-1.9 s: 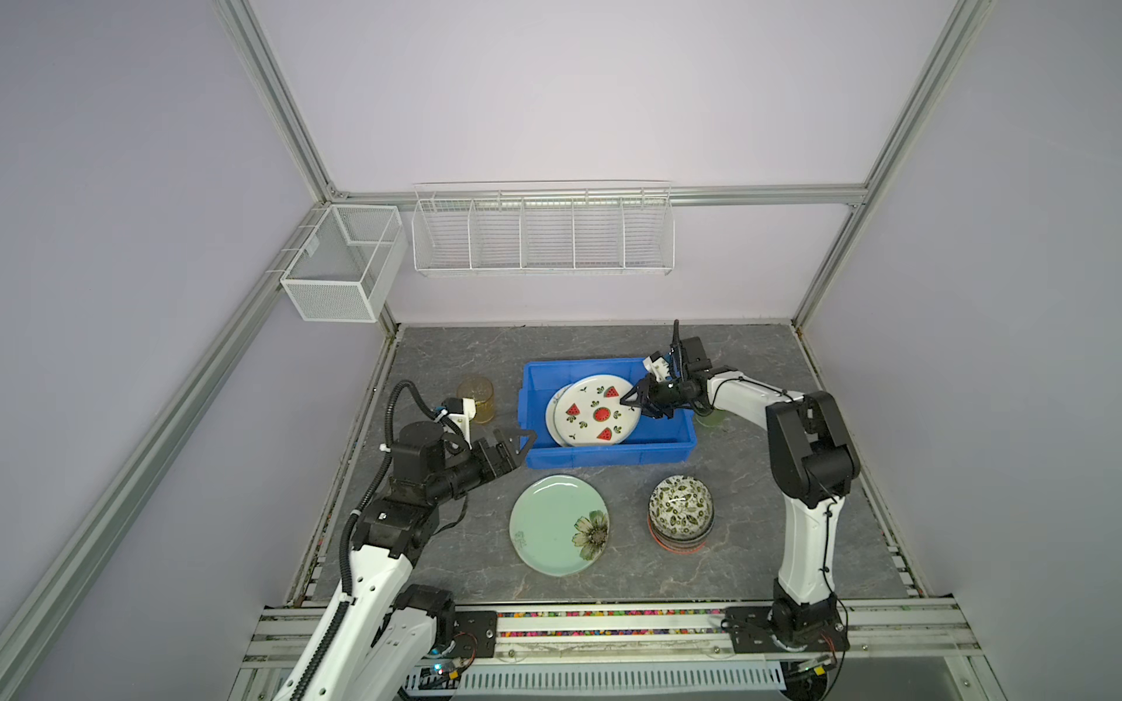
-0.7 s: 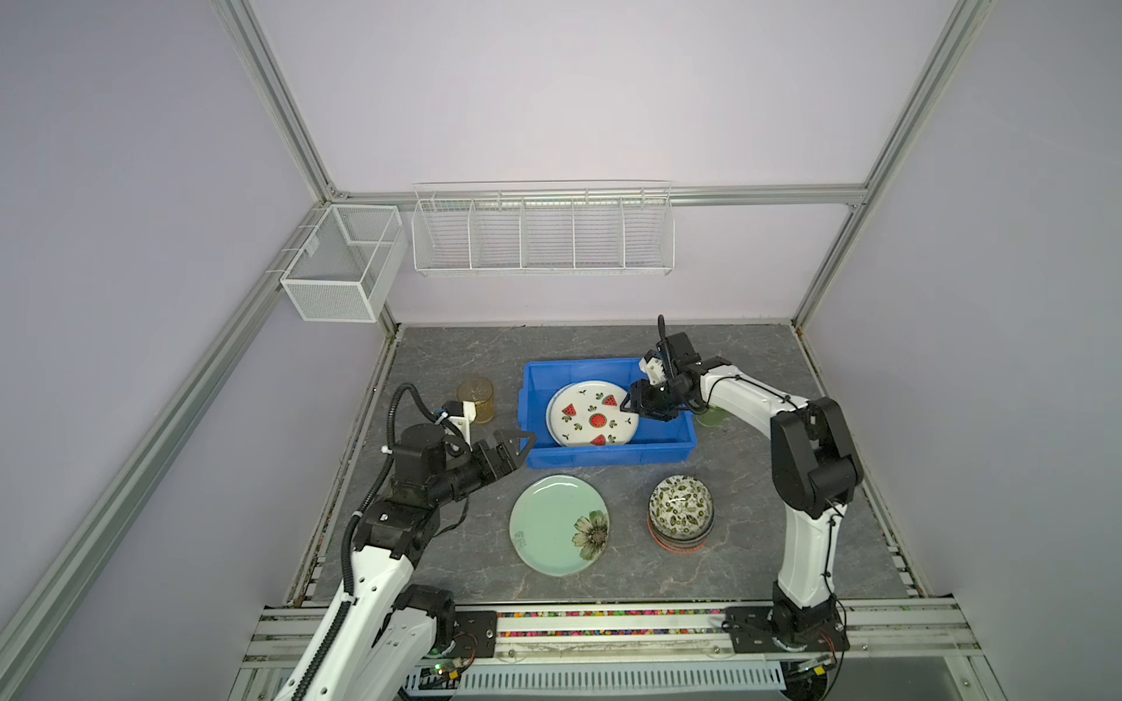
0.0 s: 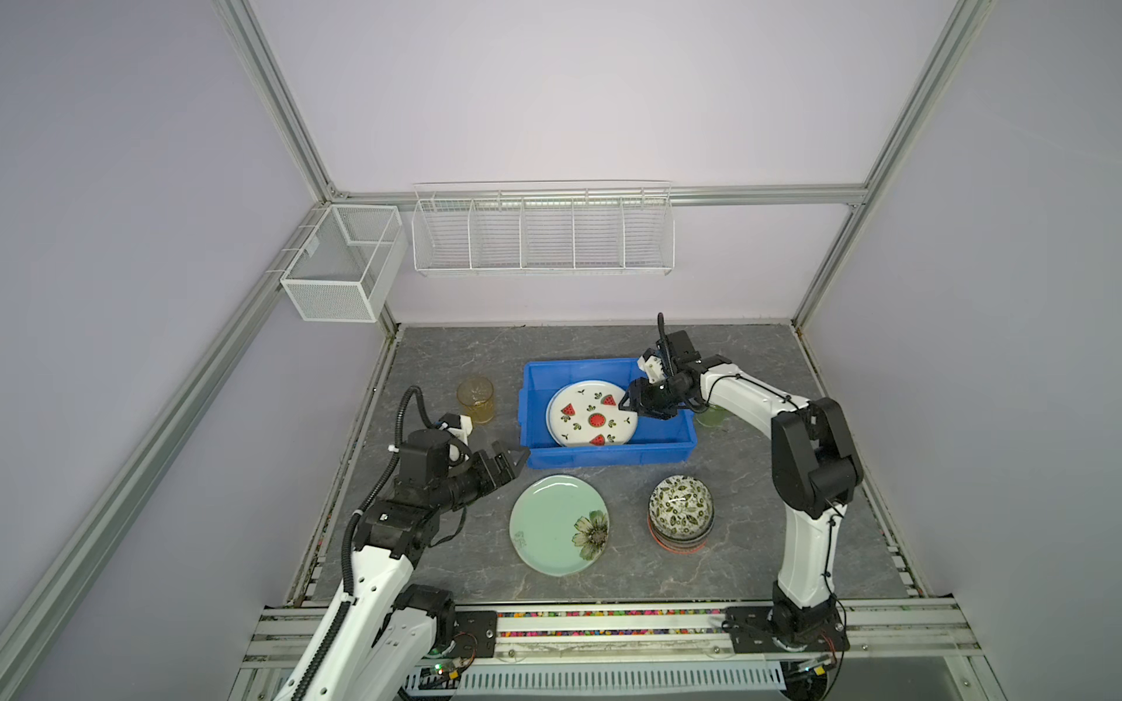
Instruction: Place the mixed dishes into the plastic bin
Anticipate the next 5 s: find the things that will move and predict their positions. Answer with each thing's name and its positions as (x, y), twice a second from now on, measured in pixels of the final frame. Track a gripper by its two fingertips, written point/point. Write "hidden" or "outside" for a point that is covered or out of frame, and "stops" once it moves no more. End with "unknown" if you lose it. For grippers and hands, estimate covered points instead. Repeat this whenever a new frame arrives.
robot's left gripper: (495, 471)/(526, 451) (475, 509)/(510, 481) (488, 548)/(523, 519) (499, 558)/(531, 528) (510, 550)/(540, 520) (514, 547)/(542, 517) (516, 545)/(541, 516) (520, 541)/(537, 519) (524, 536)/(533, 524) (526, 535)/(528, 533) (530, 524)/(531, 522)
robot's right gripper: (618, 407)/(637, 412) (604, 410)/(635, 407) (580, 496)/(613, 481) (571, 512)/(606, 500) (568, 514)/(602, 504) (564, 518)/(597, 508) (564, 517)/(598, 509) (564, 516)/(598, 509) (564, 516)/(597, 508) (564, 517)/(598, 510) (573, 494)/(607, 489)

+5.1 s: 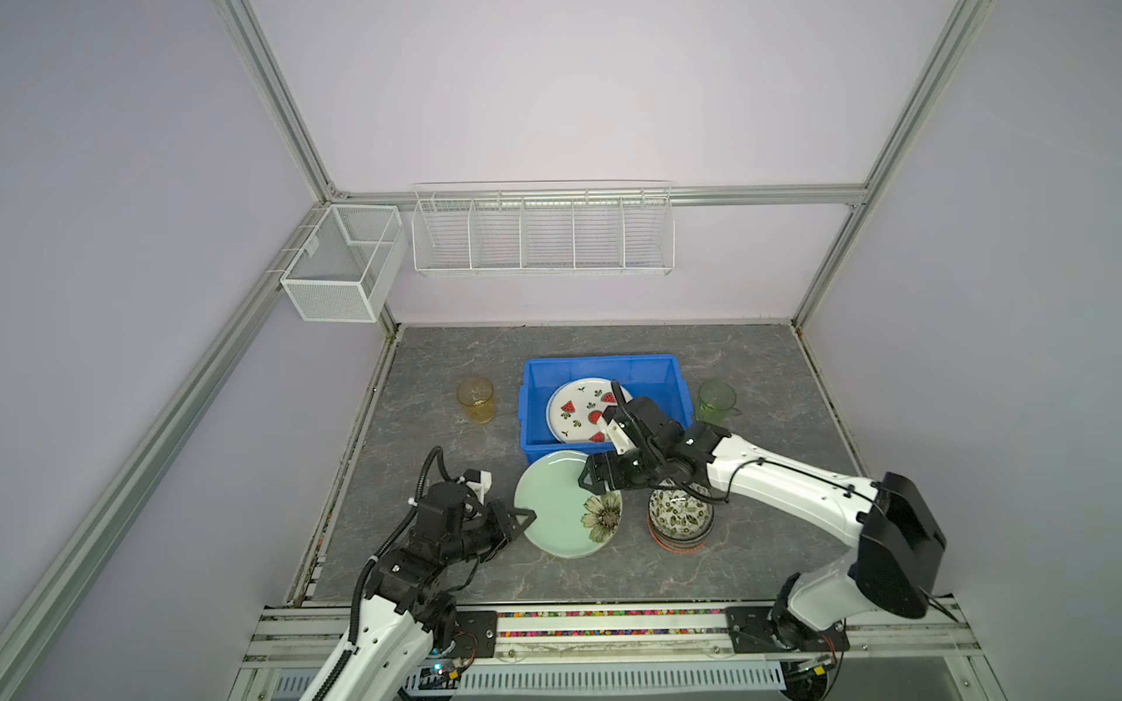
green flower plate: (568, 503) (592, 467) (607, 453) (608, 452) (608, 451) (607, 448) (609, 448) (609, 449) (600, 422) (591, 403) (589, 401)
robot's left gripper: (532, 518)/(534, 516) (550, 481)/(552, 480) (566, 457)/(567, 456) (566, 457)/(568, 456) (565, 455)/(567, 454) (566, 453)/(568, 452) (566, 449)/(574, 443) (560, 446)/(581, 435) (522, 413)/(555, 409) (499, 408)/(537, 402) (501, 405)/(538, 399)
robot's right gripper: (579, 483)/(613, 479) (635, 449)/(666, 452) (655, 449)/(682, 456) (640, 440)/(655, 447) (633, 433)/(644, 438) (638, 433)/(640, 434) (640, 436)/(642, 437) (642, 436)/(644, 437) (633, 409)/(636, 410) (618, 385)/(621, 386) (616, 393)/(619, 395)

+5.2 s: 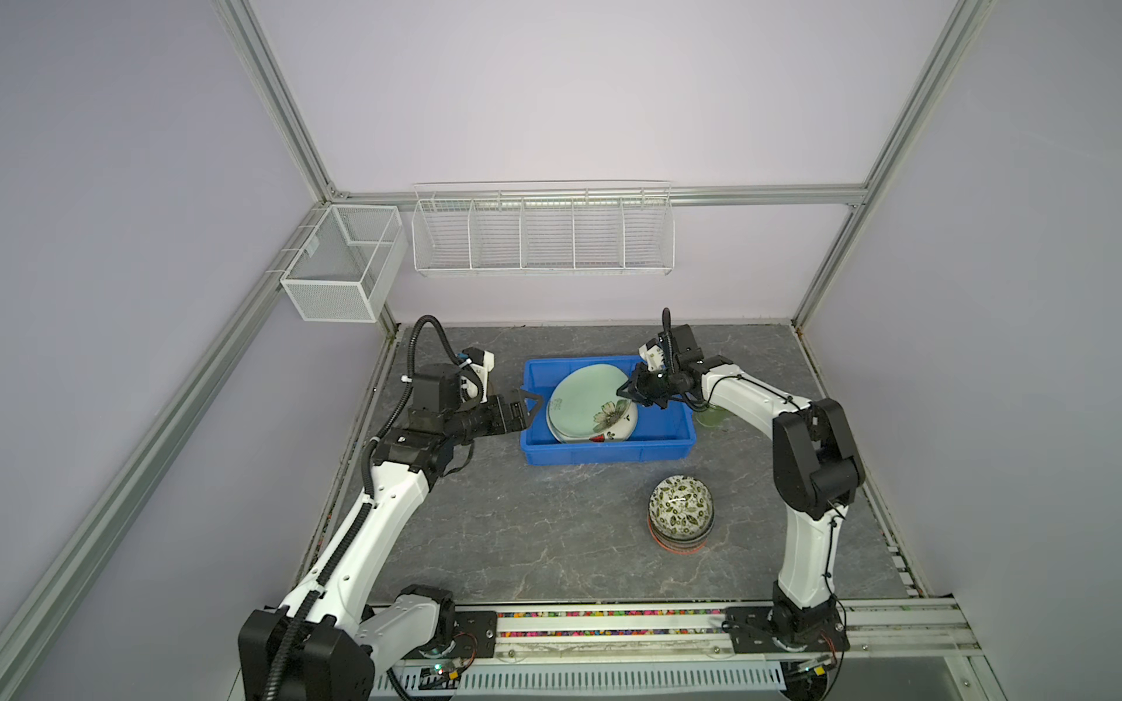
robot's left gripper: (504, 406)/(540, 400) (506, 407)/(542, 401) (506, 407)/(542, 401) (506, 407)/(542, 401) (502, 410)/(539, 403) (488, 420)/(528, 411) (511, 418)/(553, 413) (561, 441)/(600, 438) (573, 451)/(609, 446) (571, 457)/(607, 451) (569, 461)/(605, 455)
robot's right gripper: (617, 392)/(619, 394) (614, 393)/(618, 395) (615, 394)/(623, 399) (622, 398)/(632, 403) (627, 387)/(642, 391) (622, 424)/(656, 424) (668, 449)/(712, 446) (709, 493)/(742, 490) (698, 497)/(725, 493) (695, 499)/(714, 496) (697, 500)/(710, 497)

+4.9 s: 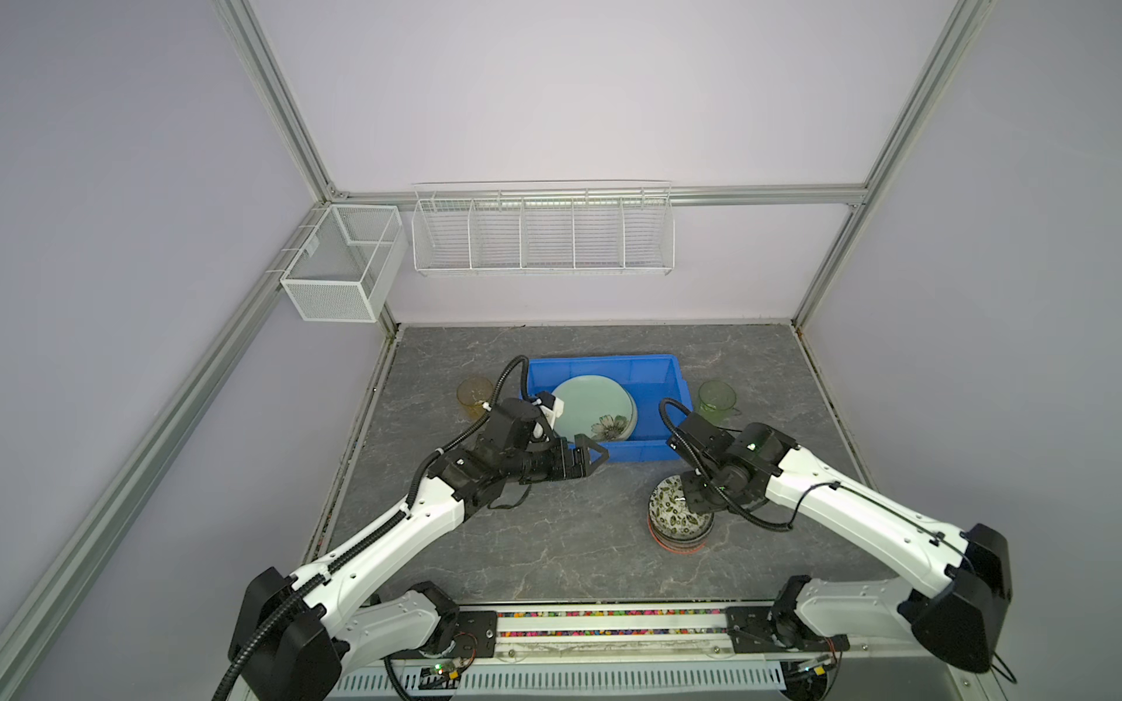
black-and-white patterned bowl: (680, 506) (680, 506) (675, 499) (669, 491) (663, 485) (655, 481) (650, 478) (649, 478) (642, 478) (654, 447) (662, 418)
robot's left gripper: (569, 461)/(605, 455) (569, 461)/(604, 455) (570, 462)/(605, 457) (586, 476)/(623, 476) (600, 482)/(636, 485) (612, 477)/(637, 479) (616, 478)/(631, 479) (620, 479)/(626, 479) (615, 478)/(618, 478) (627, 445)/(630, 445) (639, 413)/(642, 413)
robot's right gripper: (696, 500)/(711, 497) (702, 497)/(709, 496) (706, 495)/(709, 495) (706, 491)/(708, 491) (690, 477)/(692, 476) (680, 471)/(682, 471) (676, 470)/(678, 470) (674, 469)/(677, 469) (668, 465)/(682, 464) (681, 467)/(723, 466) (717, 489)/(761, 492)

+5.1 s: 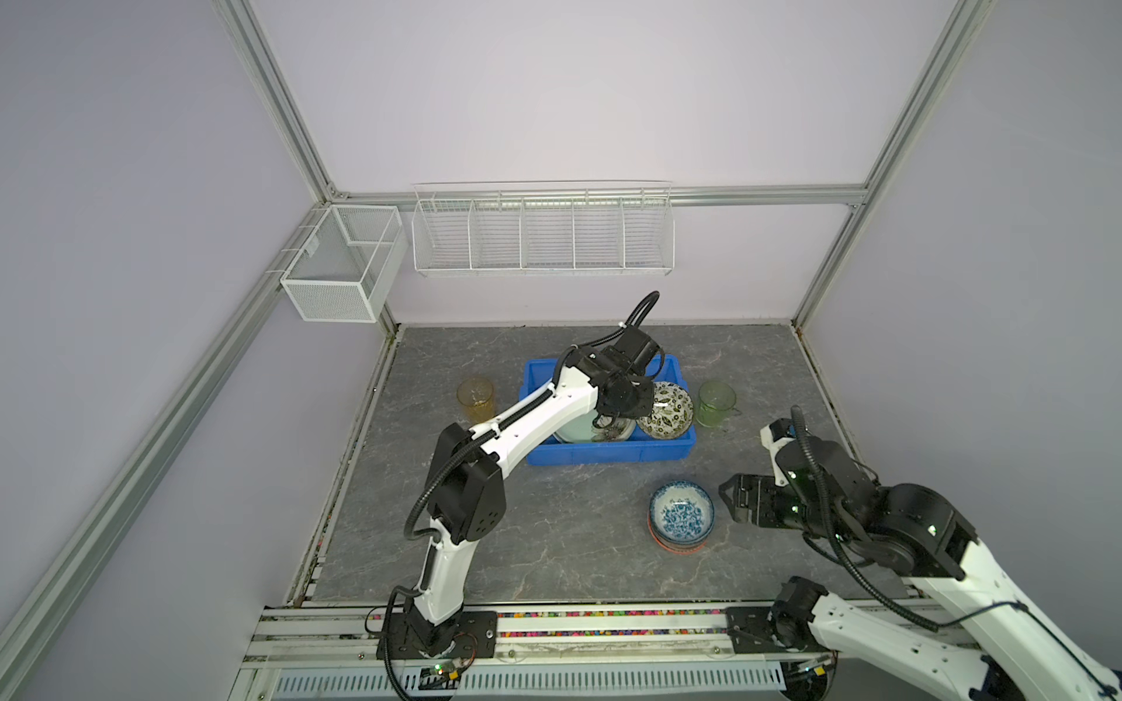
black-and-white patterned bowl: (664, 410) (660, 412) (658, 414) (658, 415) (657, 417) (655, 416) (639, 403) (600, 380) (588, 378) (591, 388) (593, 392)
robot's left gripper: (639, 410)/(642, 410) (636, 410)/(639, 410) (637, 413)/(639, 413) (638, 416)/(640, 416) (636, 419)/(638, 419) (633, 419)/(635, 419) (627, 405)/(630, 405) (568, 382)/(571, 382) (566, 386)/(569, 385) (569, 397)/(571, 396) (570, 400)/(576, 398)

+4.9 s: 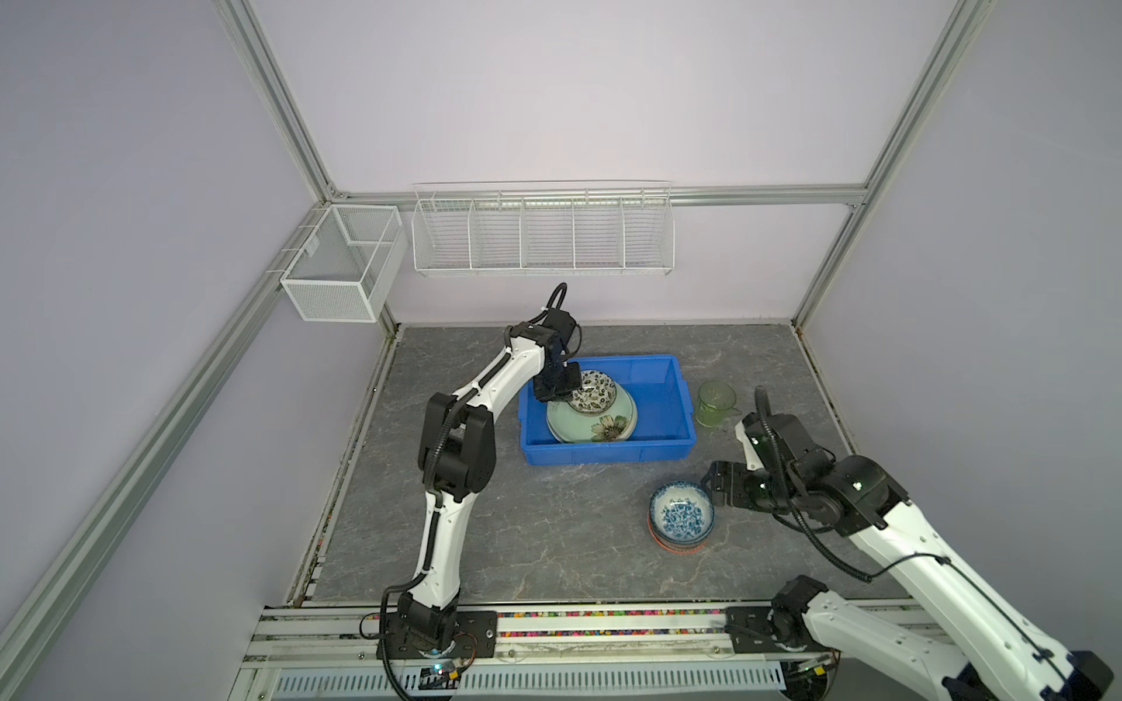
blue floral bowl: (682, 512) (682, 512) (682, 512) (682, 512) (682, 511) (679, 508) (678, 502) (676, 497) (675, 492) stops
robot's left gripper: (570, 399)/(573, 399) (565, 399)/(587, 394) (551, 383)/(592, 374) (527, 419)/(571, 410) (520, 439)/(564, 428) (524, 439)/(567, 429) (545, 452)/(589, 444) (594, 486)/(642, 489) (622, 480)/(654, 484) (638, 484)/(653, 486) (643, 483)/(647, 484)
robot's right gripper: (703, 484)/(744, 490) (700, 485)/(742, 490) (694, 487)/(734, 490) (700, 500)/(720, 501) (701, 498)/(712, 499) (702, 501)/(707, 501) (704, 497)/(707, 497) (702, 492)/(705, 492) (700, 487)/(703, 487) stops

